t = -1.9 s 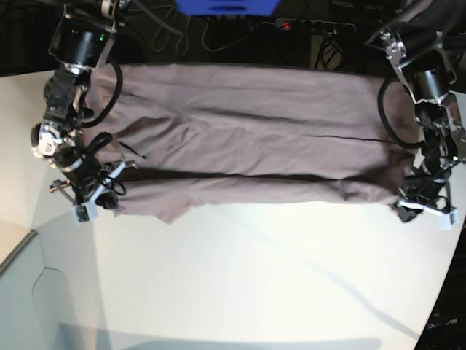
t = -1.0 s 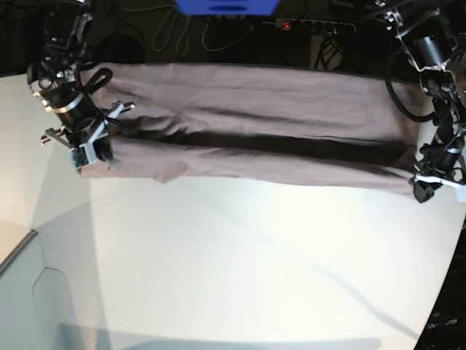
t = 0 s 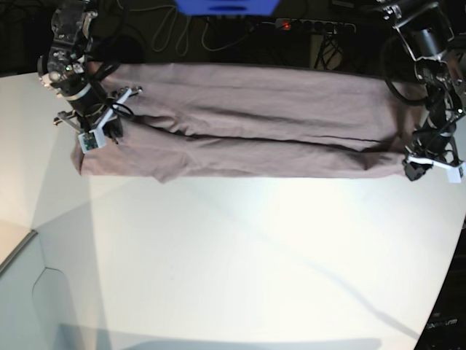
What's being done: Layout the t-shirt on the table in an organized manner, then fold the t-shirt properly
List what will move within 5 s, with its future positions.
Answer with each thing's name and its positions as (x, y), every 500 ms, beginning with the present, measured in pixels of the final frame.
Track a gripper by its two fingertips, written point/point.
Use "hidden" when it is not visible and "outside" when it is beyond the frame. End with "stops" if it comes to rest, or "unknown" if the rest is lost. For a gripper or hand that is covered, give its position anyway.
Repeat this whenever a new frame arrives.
robot's left gripper: (414, 176)/(411, 178) (416, 161)/(407, 167) (431, 152)/(419, 160) (423, 153)/(408, 161) (433, 173)/(419, 183) (423, 162)/(410, 173) (421, 165)/(409, 176) (415, 170)/(414, 171) (423, 165)/(423, 166) (432, 169)/(431, 169) (438, 201)/(437, 202)

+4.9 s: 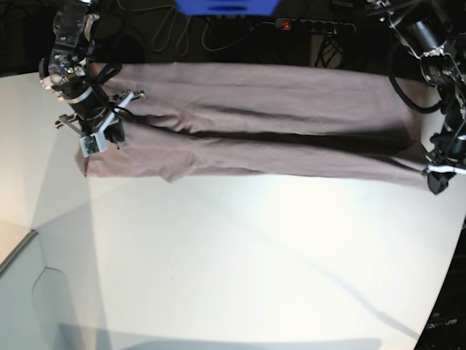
mauve t-shirt: (252, 122) (251, 122) (250, 121) (248, 119) (248, 117) (248, 114) (247, 111) (243, 112) (235, 119) (225, 127) (227, 126)
robot's left gripper: (436, 191)/(435, 192) (432, 222)/(431, 222) (428, 184)/(427, 184) (424, 138)/(423, 138) (431, 152)/(431, 153) (448, 157)/(447, 158) (439, 144)/(438, 145) (418, 128)/(418, 128) (394, 152)/(394, 153) (401, 151)/(392, 160) (419, 140)/(400, 156)
robot's right gripper: (121, 139)/(119, 140) (121, 139)/(119, 140) (121, 142)/(119, 143) (121, 142)/(119, 143) (115, 155)/(113, 155) (111, 157)/(109, 157) (107, 138)/(105, 139) (111, 130)/(109, 130) (98, 141)/(96, 141) (88, 141)/(86, 142) (95, 141)/(93, 141)

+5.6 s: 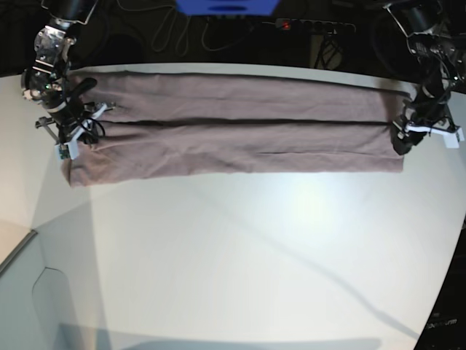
mauve t-shirt: (229, 125) (229, 125) (221, 126) (207, 127) (193, 128) (188, 128) stops
robot's left gripper: (411, 133)/(396, 147) (399, 136)/(391, 143) (396, 137)/(394, 139) (359, 174)/(356, 175) (235, 161)/(232, 160) (224, 163)/(221, 162) (206, 157)/(203, 156) (214, 157)/(195, 150) (259, 166)/(240, 157) (280, 148)/(262, 143) (281, 147)/(263, 142)
robot's right gripper: (95, 141)/(93, 141) (95, 140)/(93, 141) (95, 140)/(93, 141) (96, 140)/(94, 140) (98, 140)/(96, 141) (98, 141)/(96, 141) (98, 141)/(96, 141) (98, 141)/(96, 141) (98, 141)/(96, 141) (102, 157)/(79, 160) (89, 143)/(67, 143)

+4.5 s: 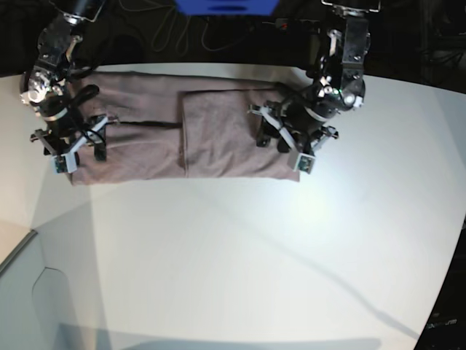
mauve t-shirt: (185, 128) (185, 128) (185, 128) (189, 128) (193, 129) (214, 131) (235, 133) (248, 133) (251, 133) (253, 133) (255, 131)
robot's left gripper: (280, 148)/(262, 143) (281, 147)/(263, 142) (281, 147)/(263, 142) (294, 168)/(274, 163) (352, 136)/(335, 137) (338, 137)/(321, 137) (329, 137)/(311, 137) (329, 137)/(312, 137) (340, 131)/(323, 130) stops
robot's right gripper: (102, 157)/(79, 160) (89, 143)/(67, 143) (92, 140)/(71, 140) (95, 143)/(93, 143) (101, 151)/(98, 151) (166, 155)/(163, 156) (250, 147)/(247, 149) (287, 144)/(285, 146) (290, 147)/(288, 149) (310, 144)/(308, 147) (308, 140)/(304, 144)

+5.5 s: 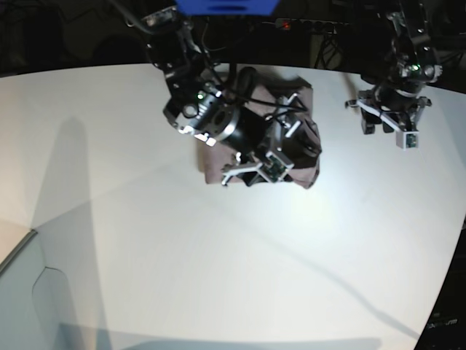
robot's left gripper: (384, 129)/(367, 130) (446, 148)/(430, 153) (456, 156)/(440, 160) (460, 147)/(445, 153) (460, 147)/(445, 153) (460, 147)/(445, 153) (461, 148)/(445, 153) outside/(454, 158) outside/(455, 158) (458, 123)/(439, 130) (409, 133)/(386, 133)
robot's right gripper: (311, 151)/(291, 174) (282, 110)/(259, 130) (273, 109)/(250, 125) (295, 95)/(280, 108) (291, 97)/(273, 112) (284, 98)/(280, 101) (304, 88)/(303, 89) (251, 114)/(251, 115) (306, 77)/(305, 78) (234, 137)/(233, 138) (192, 141)/(191, 141)

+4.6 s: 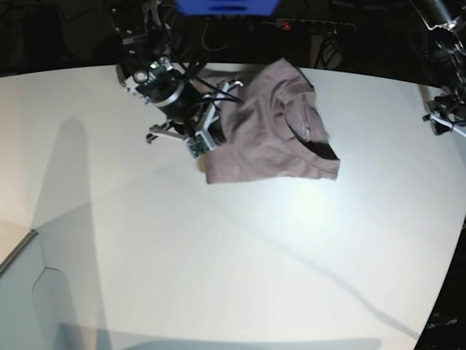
mauve t-shirt: (261, 125) (260, 125) (257, 126) (251, 129) (250, 129) (250, 131) (233, 131) (205, 130) (176, 130) (165, 131) (167, 134)
robot's left gripper: (455, 124)/(436, 130) (409, 134)/(386, 134) (391, 127)/(367, 125) (362, 119)/(338, 116) (326, 141)/(292, 132) (306, 141)/(274, 136) (290, 138)/(287, 138) (255, 165)/(253, 163) (198, 168)/(197, 164) (178, 184)/(177, 177) (172, 213)/(170, 190)
robot's right gripper: (222, 140)/(221, 141) (179, 143)/(178, 143) (235, 160)/(234, 161) (202, 185)/(201, 185) (172, 168)/(171, 168) (169, 155)/(168, 155) (142, 148)/(141, 148) (82, 138)/(81, 138) (60, 118)/(60, 118) (58, 111)/(57, 111) (59, 110)/(58, 110)

